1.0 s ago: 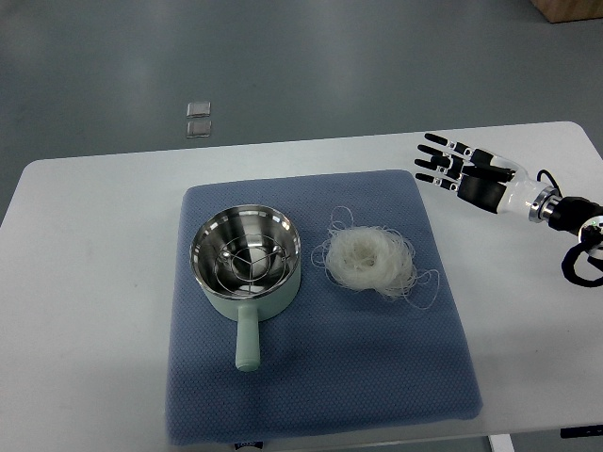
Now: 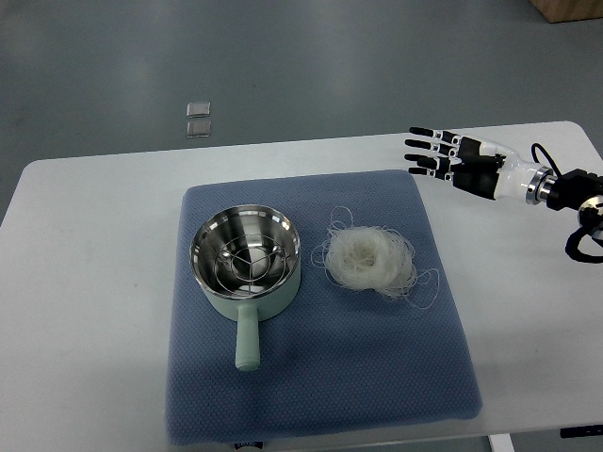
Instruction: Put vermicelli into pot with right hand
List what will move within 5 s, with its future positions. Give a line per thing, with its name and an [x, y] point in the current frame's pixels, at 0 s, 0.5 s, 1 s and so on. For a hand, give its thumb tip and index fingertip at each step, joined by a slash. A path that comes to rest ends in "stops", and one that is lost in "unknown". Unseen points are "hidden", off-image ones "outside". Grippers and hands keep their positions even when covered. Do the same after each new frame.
white vermicelli bundle: [369, 260] [369, 260] [369, 260] [370, 263] [373, 266] [376, 266] [367, 251] [347, 234] [300, 189] [241, 182] [237, 217]
black and white robot hand: [451, 168]/[410, 130] [399, 201]/[369, 147] [376, 238]/[331, 186] [373, 269]/[319, 228] [375, 279]/[332, 249] [367, 268]/[341, 249] [358, 249]/[334, 234] [339, 230]/[315, 216] [294, 183]/[267, 165] [235, 173]/[202, 154] [231, 206]/[202, 188]

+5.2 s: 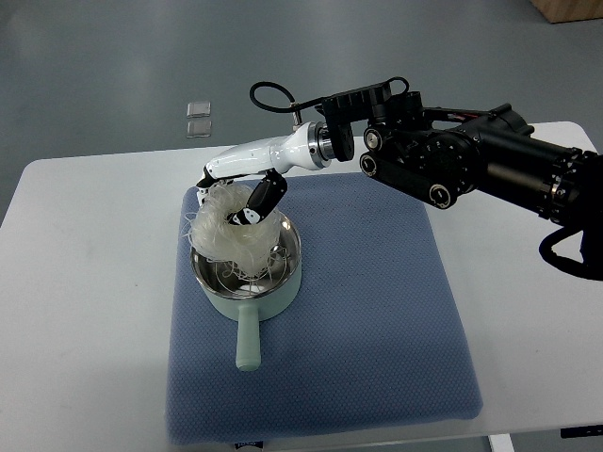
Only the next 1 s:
white vermicelli bundle: [236, 232] [236, 254] [234, 261]
black and white robot hand: [230, 219]/[202, 202] [239, 230]/[185, 202] [272, 188]/[230, 143]

